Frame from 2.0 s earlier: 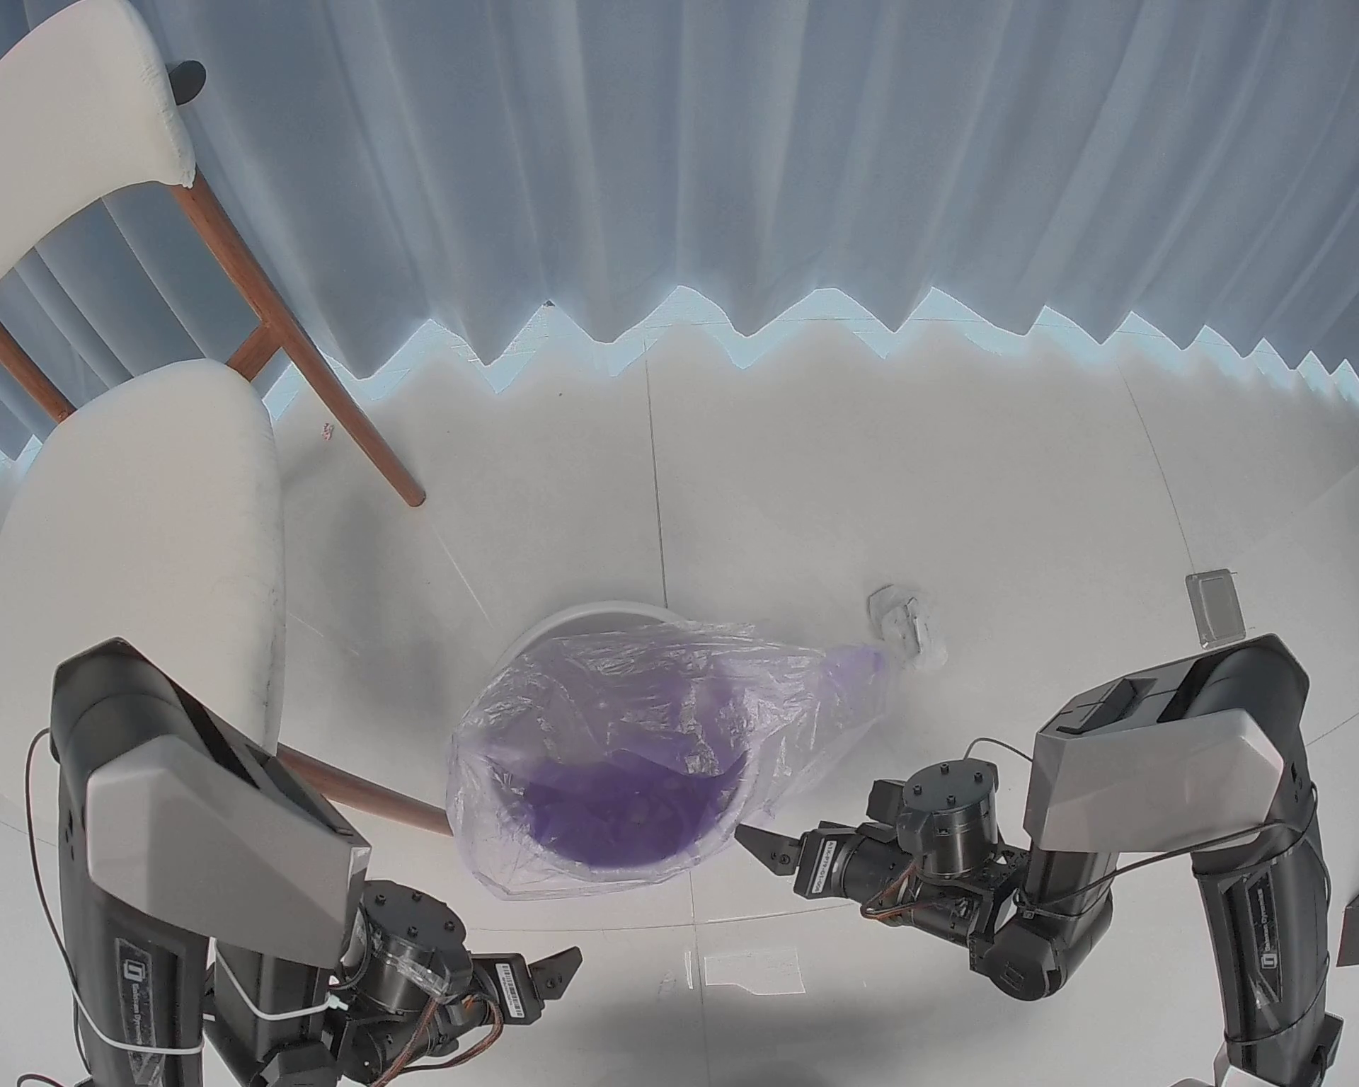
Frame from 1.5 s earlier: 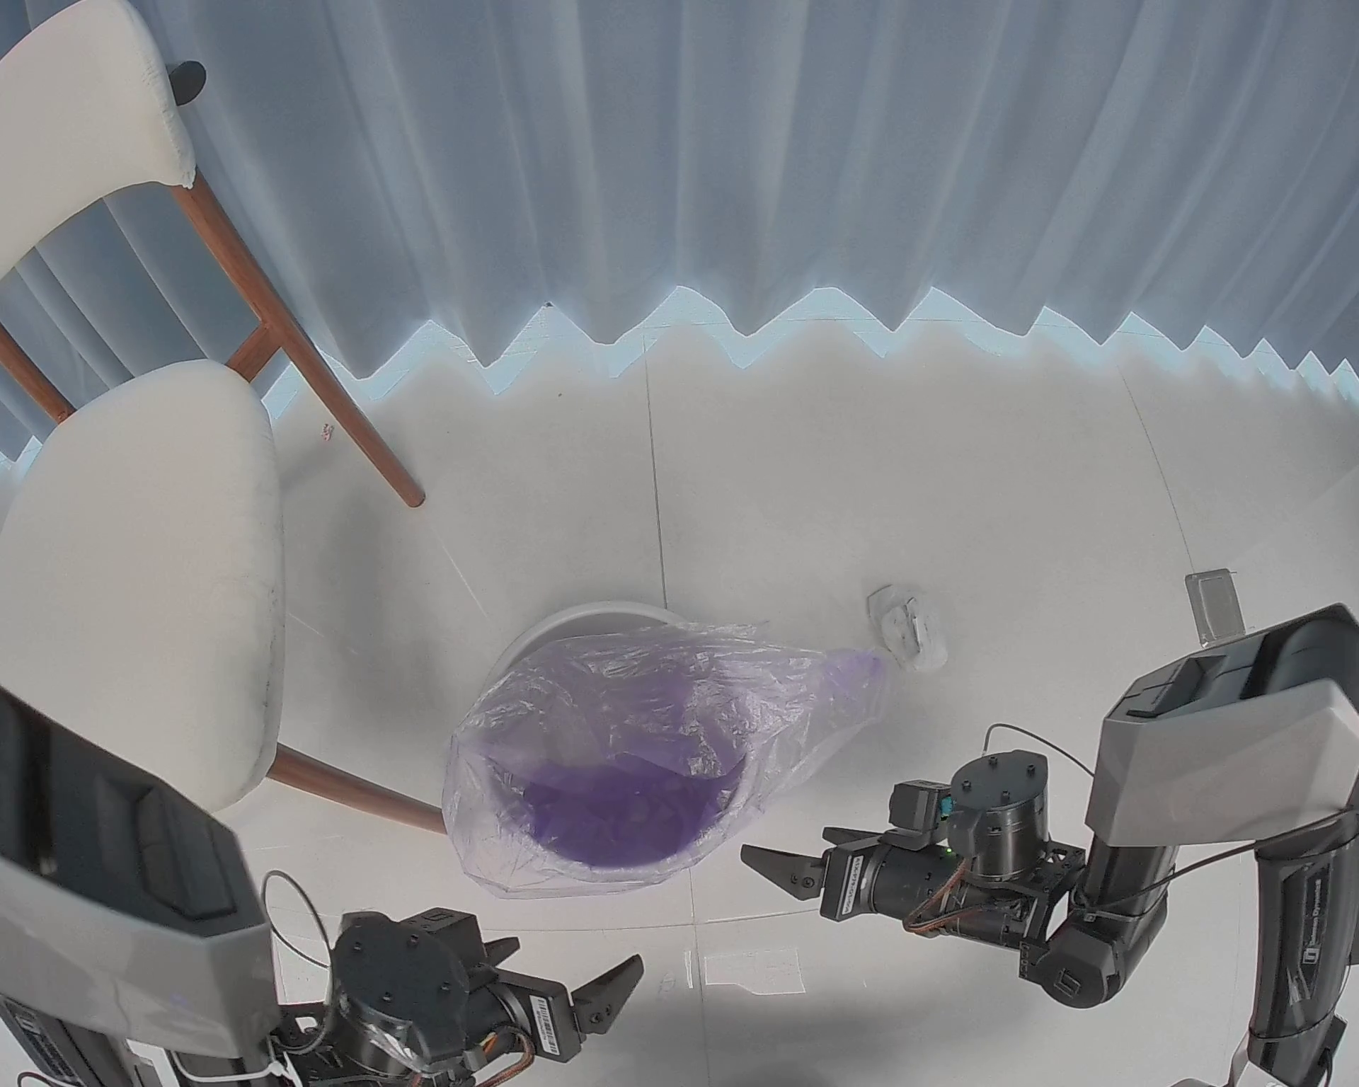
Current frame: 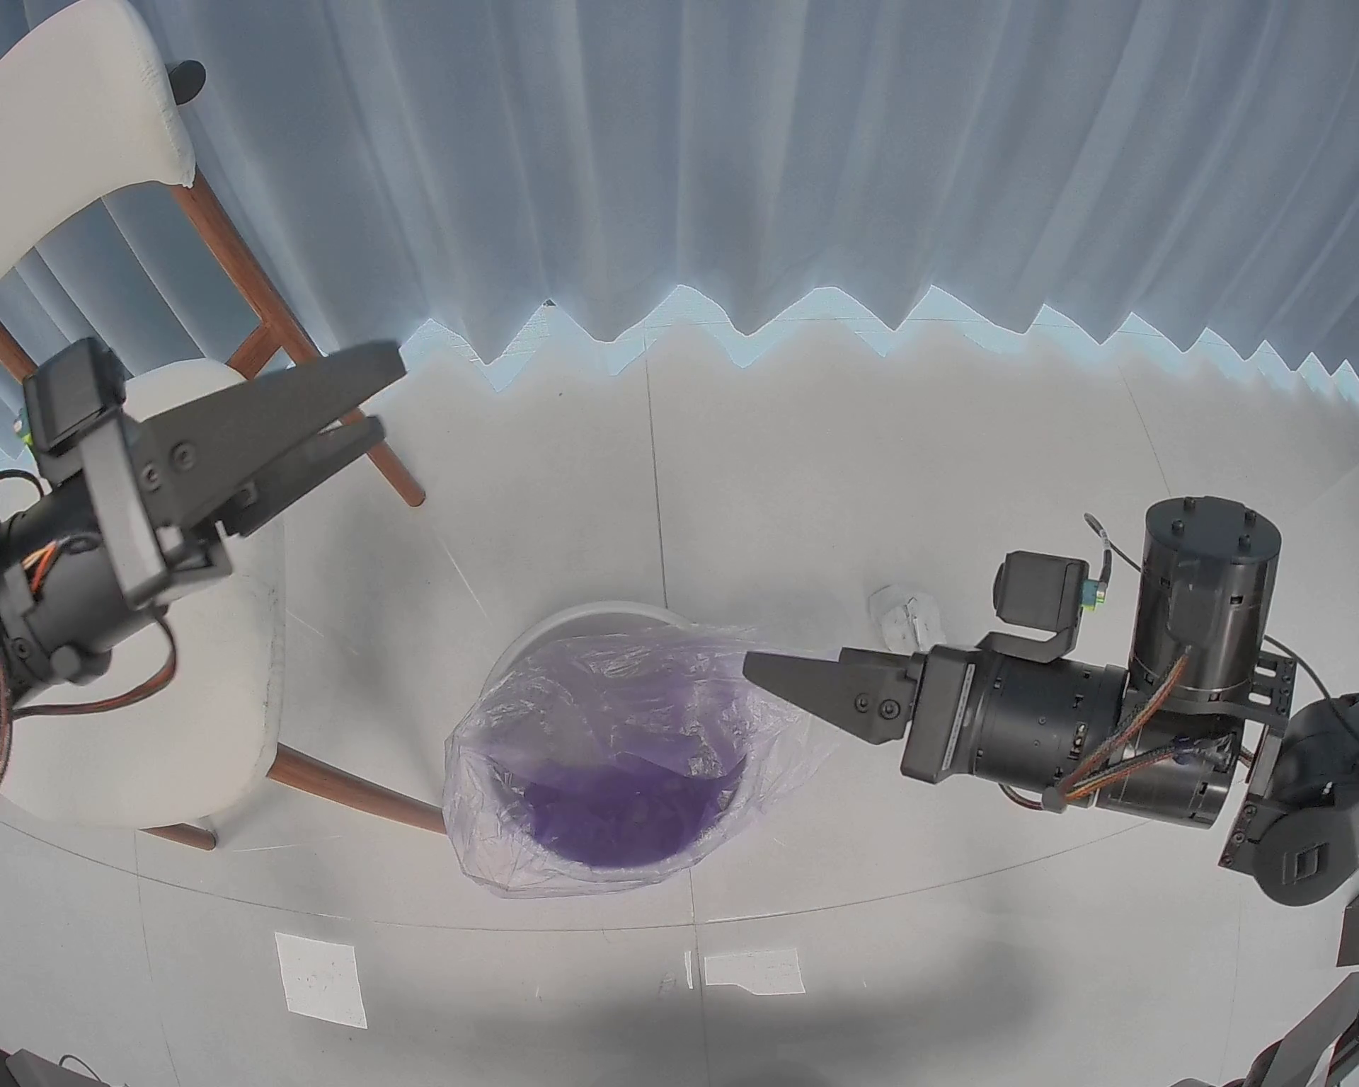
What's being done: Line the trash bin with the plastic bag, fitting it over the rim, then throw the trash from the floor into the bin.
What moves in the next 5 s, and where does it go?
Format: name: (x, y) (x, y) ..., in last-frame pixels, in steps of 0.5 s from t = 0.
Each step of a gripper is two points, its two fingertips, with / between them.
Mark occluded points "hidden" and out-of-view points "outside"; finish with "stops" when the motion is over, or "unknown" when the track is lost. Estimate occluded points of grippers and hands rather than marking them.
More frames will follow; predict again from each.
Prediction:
purple plastic bag: (633, 754) (631, 801) (629, 847) (629, 869) (626, 871) (617, 864) (617, 843) (655, 796) (710, 754) (725, 736) (729, 735)
white round trash bin: (614, 739) (612, 781) (610, 824) (609, 844) (609, 847) (607, 847) (609, 832) (645, 785) (698, 744) (710, 737) (711, 737)
robot's left gripper: (373, 424)/(385, 362) (268, 532)/(246, 546) (272, 544)/(265, 576) (268, 480)/(281, 479) (335, 528)/(340, 547) (308, 514)/(298, 538) (298, 510)/(281, 537) (300, 526)/(279, 566) (318, 551)/(297, 605) (349, 617)/(344, 709) (343, 561)/(410, 546)
robot's right gripper: (753, 679)/(845, 674) (805, 670)/(898, 671) (791, 713)/(892, 709) (714, 871)/(821, 852) (686, 898)/(791, 885) (660, 837)/(765, 832) (701, 828)/(724, 827) (763, 767)/(777, 767) (830, 727)/(843, 728) (799, 720)/(892, 730) (796, 733)/(893, 744)

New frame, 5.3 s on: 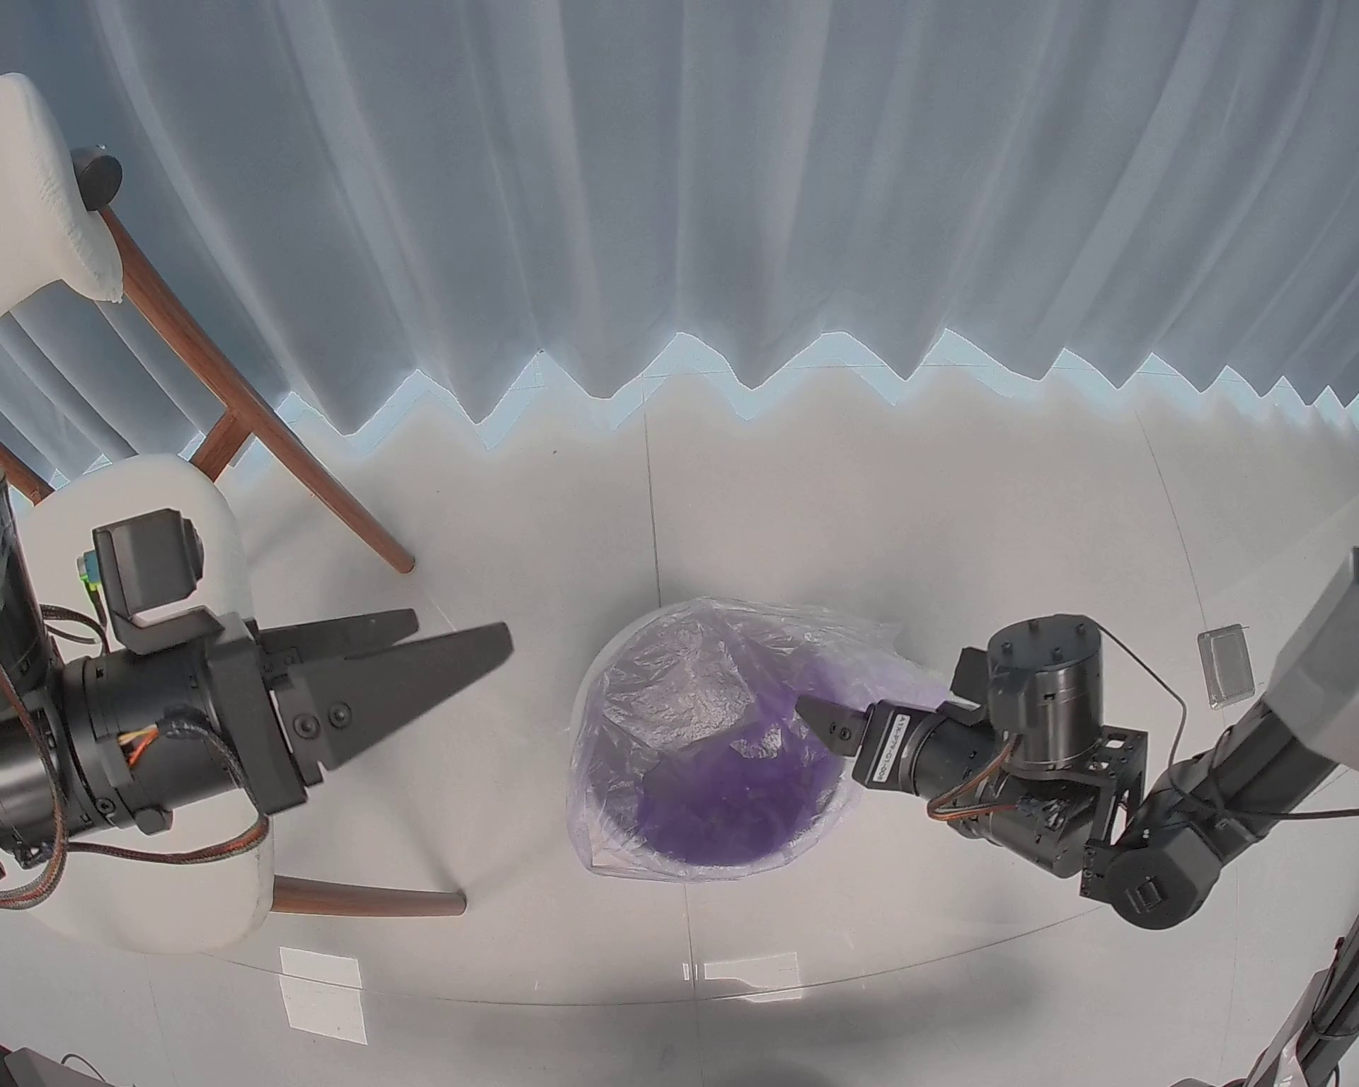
robot's left gripper: (415, 618)/(501, 640) (473, 531)/(531, 591) (558, 519)/(637, 567) (573, 536)/(681, 520) (570, 585)/(682, 636) (572, 615)/(675, 652) (577, 639)/(673, 670) (599, 655)/(606, 657) (551, 628)/(555, 629) (524, 618)/(529, 619) (522, 617)/(530, 619)
robot's right gripper: (803, 709)/(903, 725) (806, 619)/(904, 647) (836, 568)/(931, 605) (886, 516)/(973, 564) (952, 475)/(1028, 533) (980, 444)/(1049, 508) (983, 441)/(1052, 506) stops

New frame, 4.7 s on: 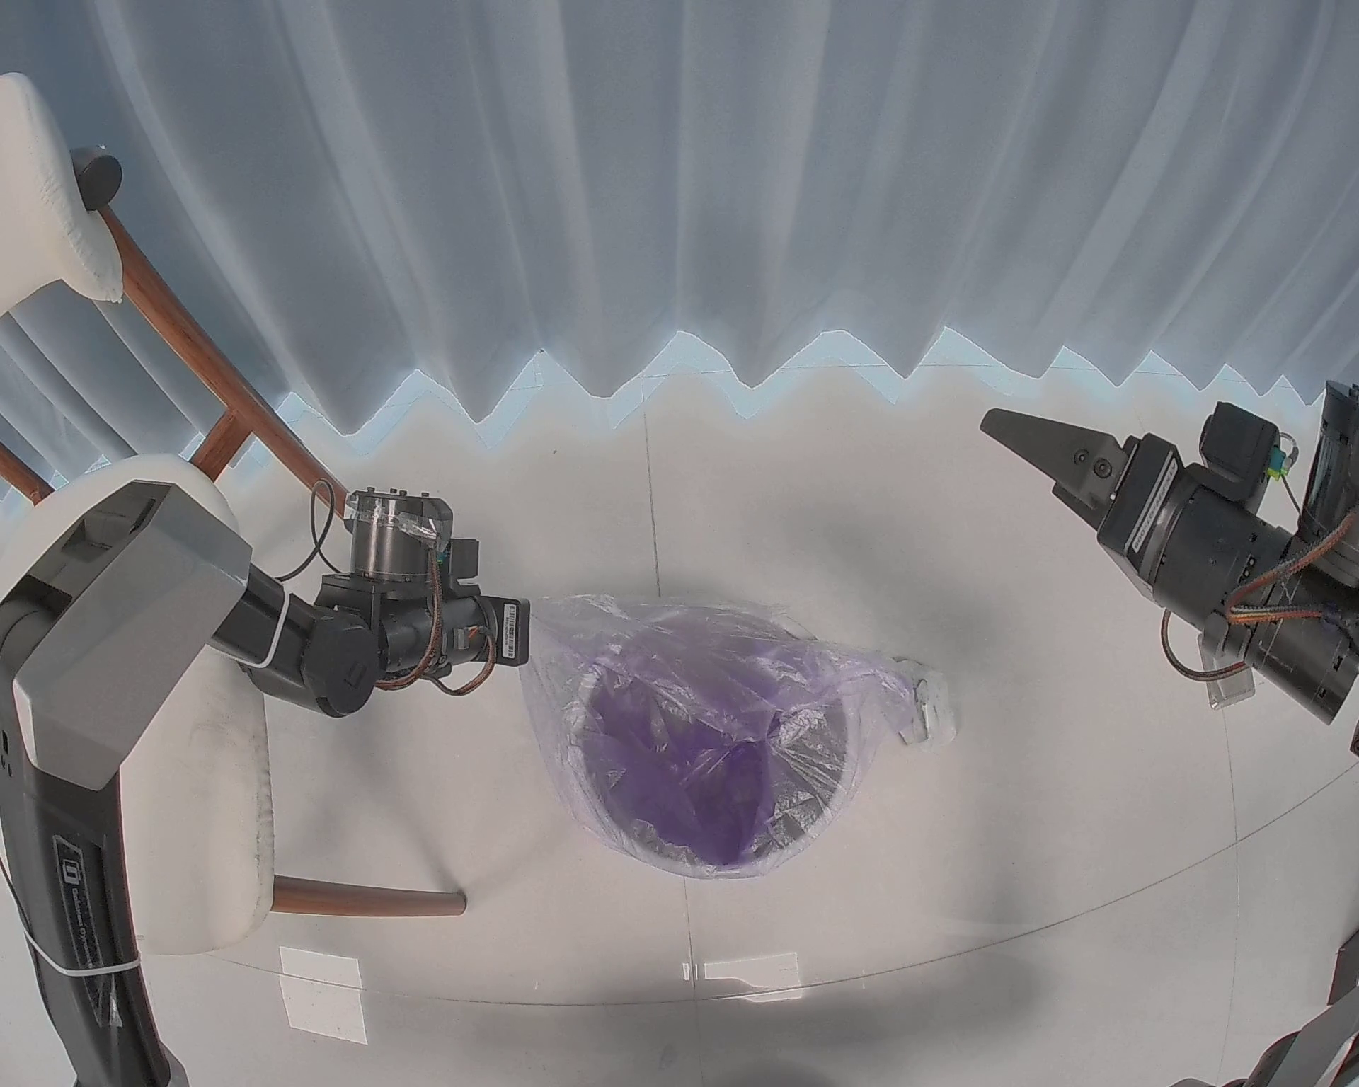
robot's left gripper: (520, 614)/(525, 615) (495, 606)/(560, 615) (469, 695)/(565, 719) (497, 716)/(593, 739) (545, 732)/(550, 733) (541, 754)/(545, 755) (548, 763)/(552, 764) (541, 742)/(546, 743) (519, 772)/(525, 774) (525, 765)/(530, 766) (522, 776)/(528, 778)
robot's right gripper: (988, 433)/(1056, 500) (988, 433)/(1055, 500) (986, 439)/(1054, 505) (985, 442)/(1053, 507) (984, 443)/(1052, 508) (984, 443)/(1053, 507) (985, 442)/(1053, 507) (981, 447)/(1050, 511) (959, 480)/(1032, 537) stops

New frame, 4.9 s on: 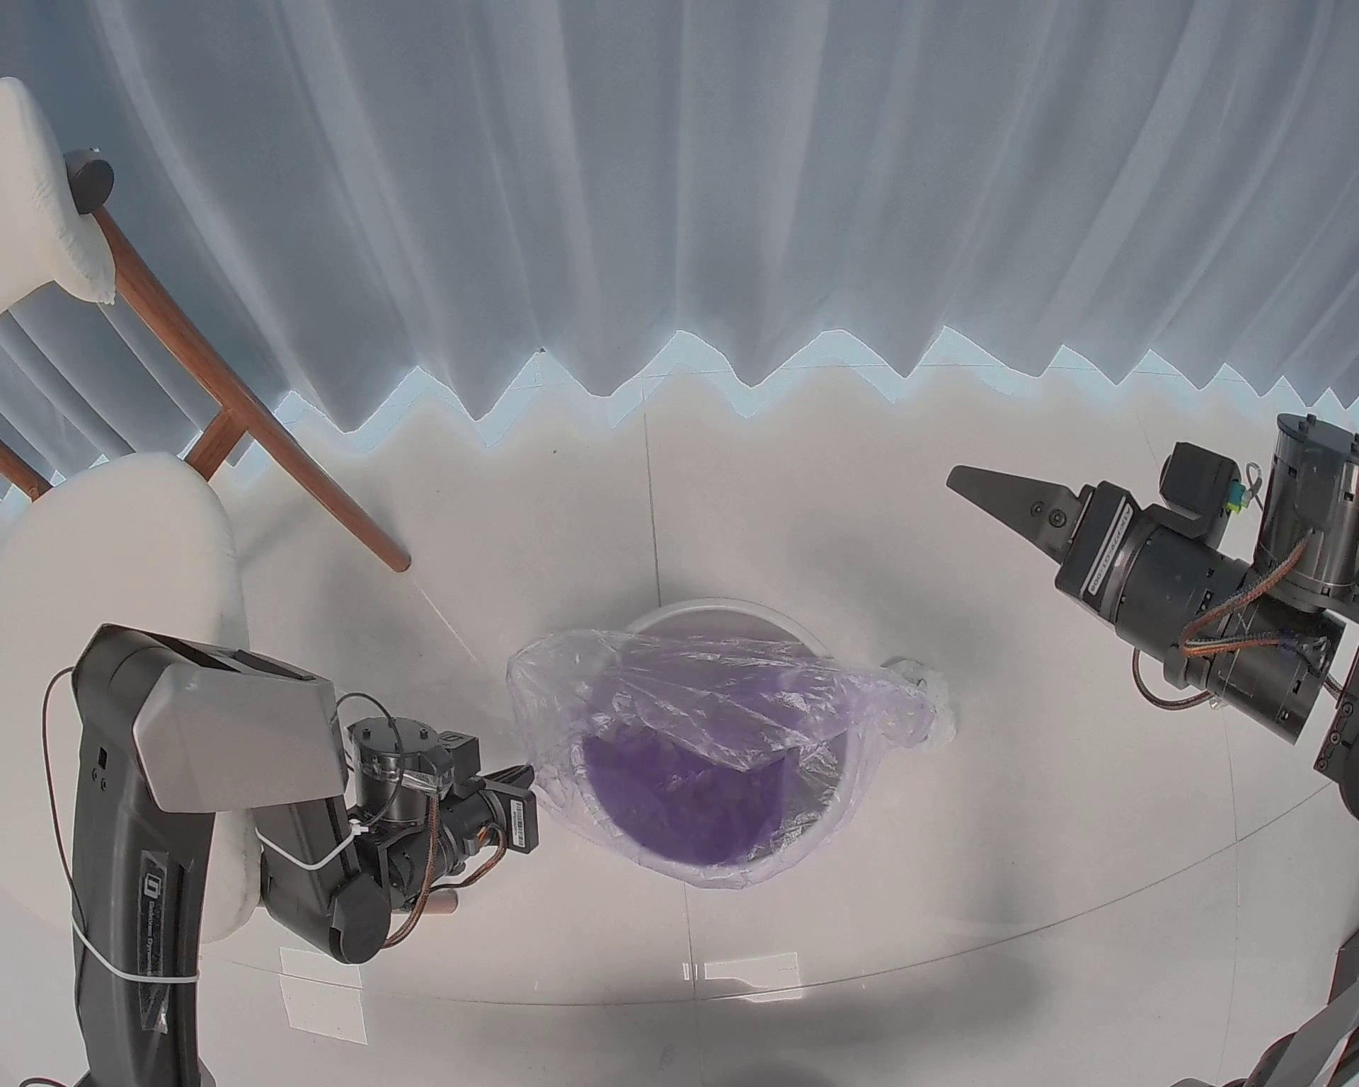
purple plastic bag: (705, 745) (704, 747) (703, 747) (703, 747) (703, 747) (703, 747) (703, 747) (703, 747) (698, 742) (696, 732) (715, 707)
robot's left gripper: (524, 774)/(528, 775) (488, 774)/(578, 798) (468, 798)/(566, 833) (492, 645)/(611, 696) (361, 374)/(481, 392) (337, 354)/(445, 374) (334, 356)/(441, 378) (342, 381)/(452, 414) (347, 392)/(458, 430) stops
robot's right gripper: (954, 490)/(1028, 545) (956, 485)/(1030, 541) (956, 486)/(1030, 542) (932, 527)/(1011, 575) (864, 658)/(961, 643) (773, 679)/(867, 623) (766, 696)/(858, 640) (757, 713)/(848, 656) (758, 704)/(826, 662) (793, 644)/(798, 641) (792, 550)/(797, 548)

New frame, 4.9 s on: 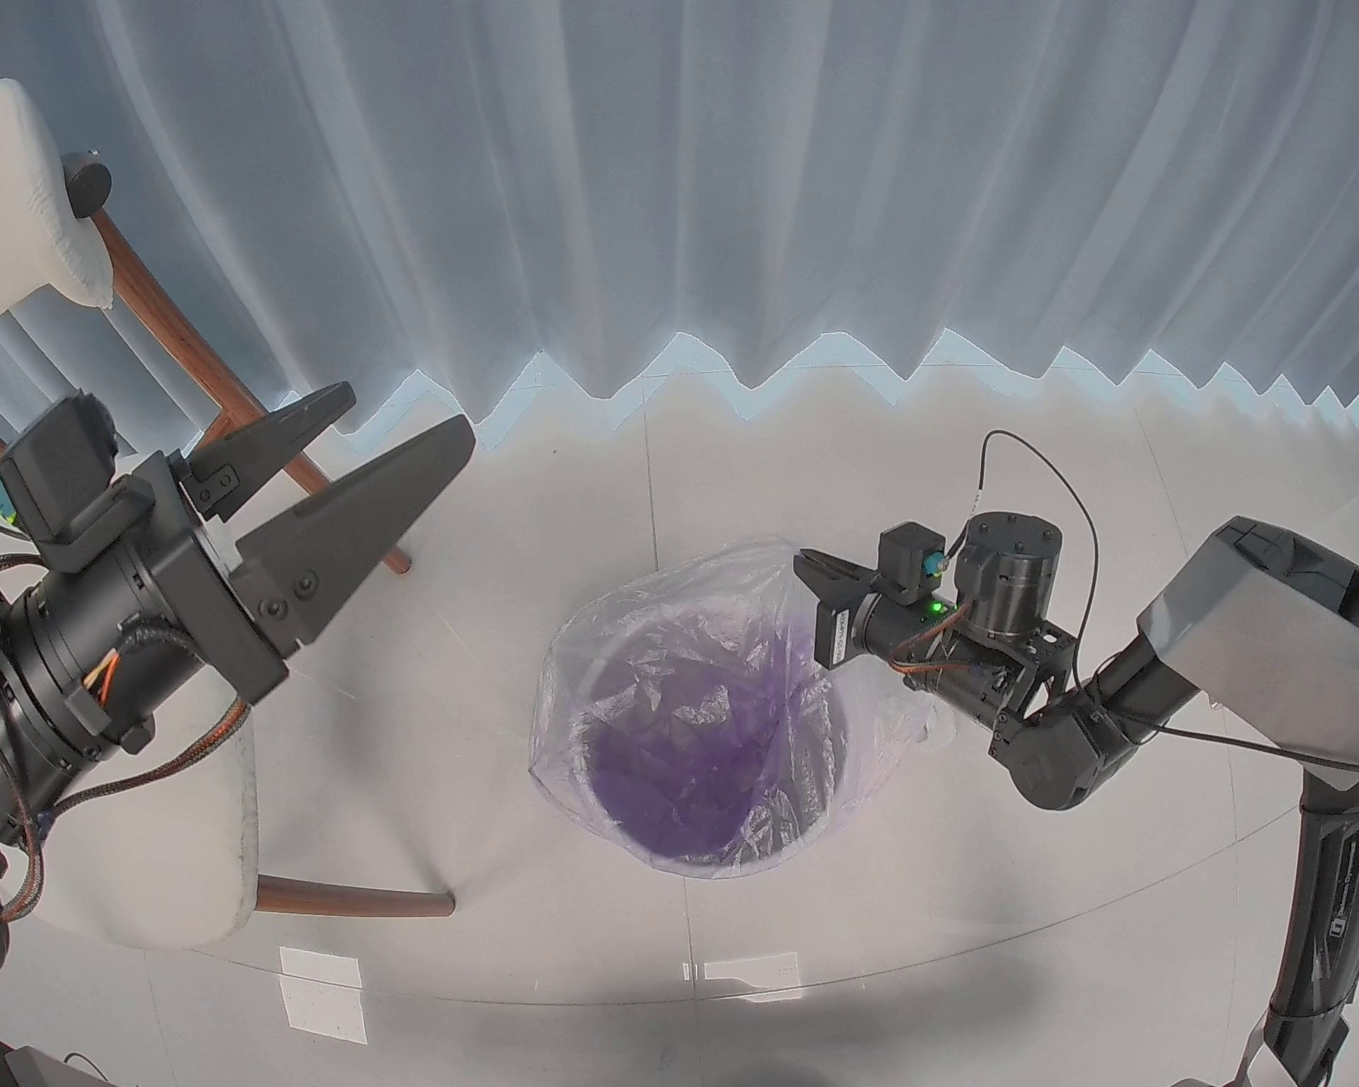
purple plastic bag: (711, 711) (728, 692) (730, 699) (729, 710) (727, 717) (727, 694) (722, 628) (718, 571) stops
white round trash bin: (711, 737) (711, 737) (711, 737) (711, 737) (711, 737) (711, 718) (711, 650) (709, 590) stops
robot's left gripper: (348, 393)/(459, 432) (348, 395)/(460, 434) (355, 409)/(472, 461) (365, 422)/(484, 479) (365, 423)/(484, 481) (388, 404)/(491, 445) (405, 422)/(502, 455) (408, 420)/(507, 458) (409, 422)/(510, 468) (410, 432)/(513, 483) (411, 438)/(514, 492)
robot's right gripper: (796, 569)/(802, 566) (774, 491)/(779, 491) (800, 532)/(804, 534) (823, 570)/(826, 572) (821, 576)/(842, 598) (868, 540)/(907, 609) (871, 628)/(920, 688) (821, 627)/(872, 679) (818, 629)/(847, 662) (832, 643)/(835, 646) (849, 673)/(852, 676)

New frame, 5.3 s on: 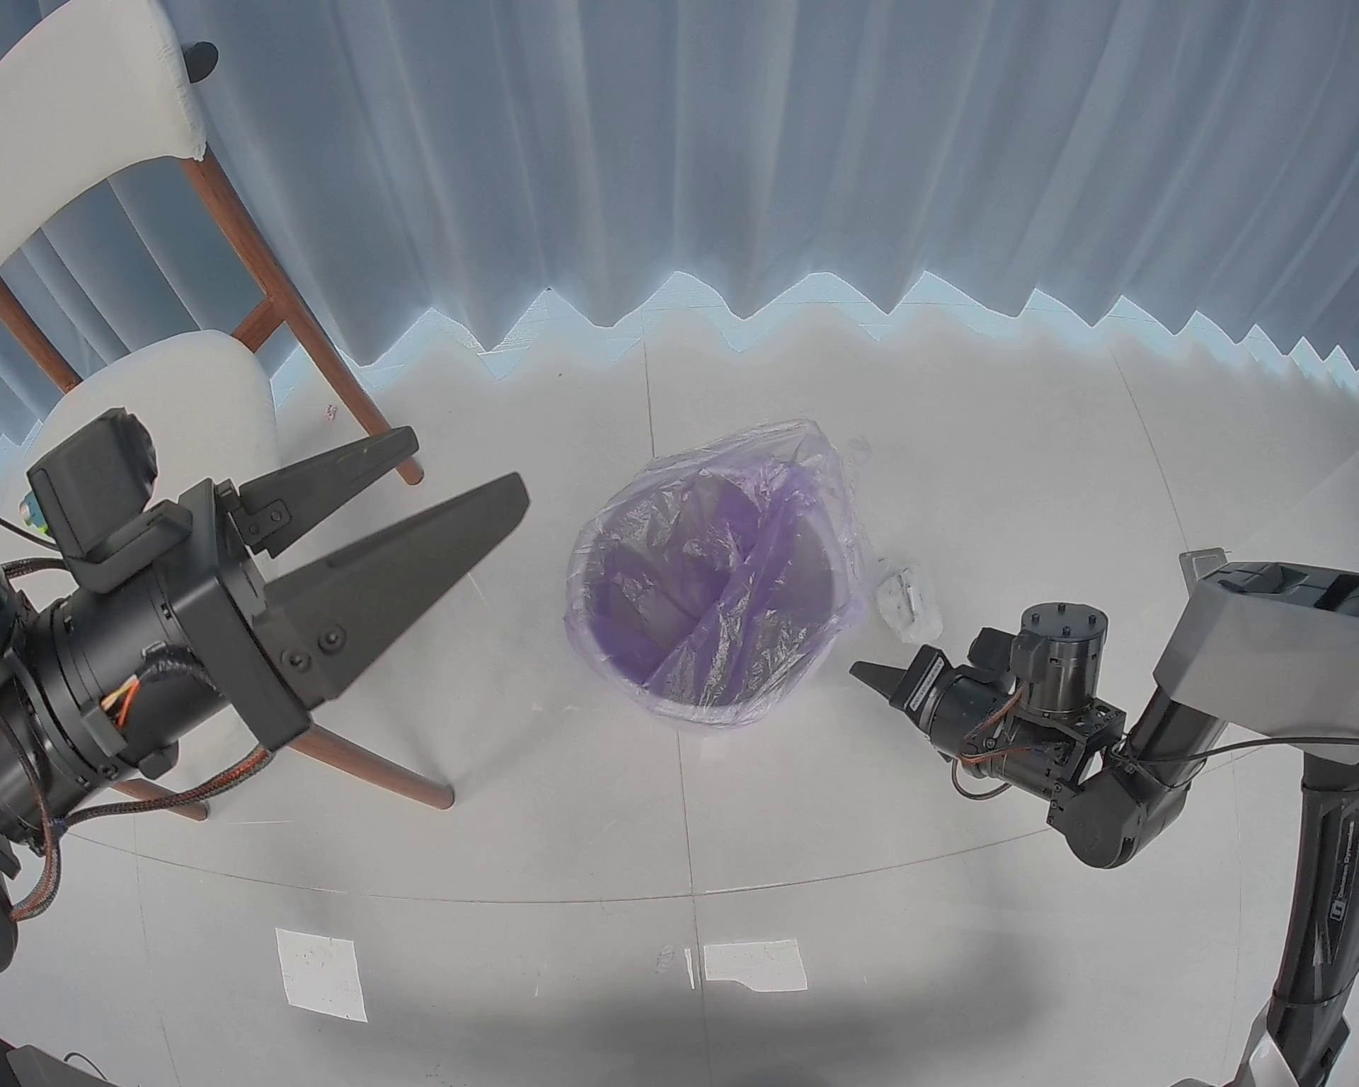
purple plastic bag: (720, 571) (720, 571) (718, 573) (724, 580) (724, 569) (730, 584) (729, 583) (728, 582) (730, 586) (730, 588) (699, 589)
white round trash bin: (709, 590) (709, 590) (709, 590) (718, 601) (709, 586) (709, 588) (709, 588) (709, 588) (709, 588) (709, 588) (674, 589)
robot's left gripper: (410, 438)/(513, 492) (411, 442)/(514, 497) (413, 444)/(517, 499) (414, 450)/(517, 508) (413, 450)/(519, 514) (415, 459)/(521, 526) (415, 464)/(521, 532) (415, 466)/(521, 535) (414, 460)/(520, 527) (410, 451)/(511, 506) (407, 423)/(487, 423)
robot's right gripper: (855, 676)/(861, 682) (825, 601)/(870, 657) (837, 618)/(840, 622) (848, 645)/(851, 648) (856, 632)/(859, 636) (854, 675)/(857, 678) (823, 702)/(826, 704) (815, 682)/(818, 684) (803, 674)/(857, 714) (854, 692)/(911, 729) (878, 650)/(937, 685)

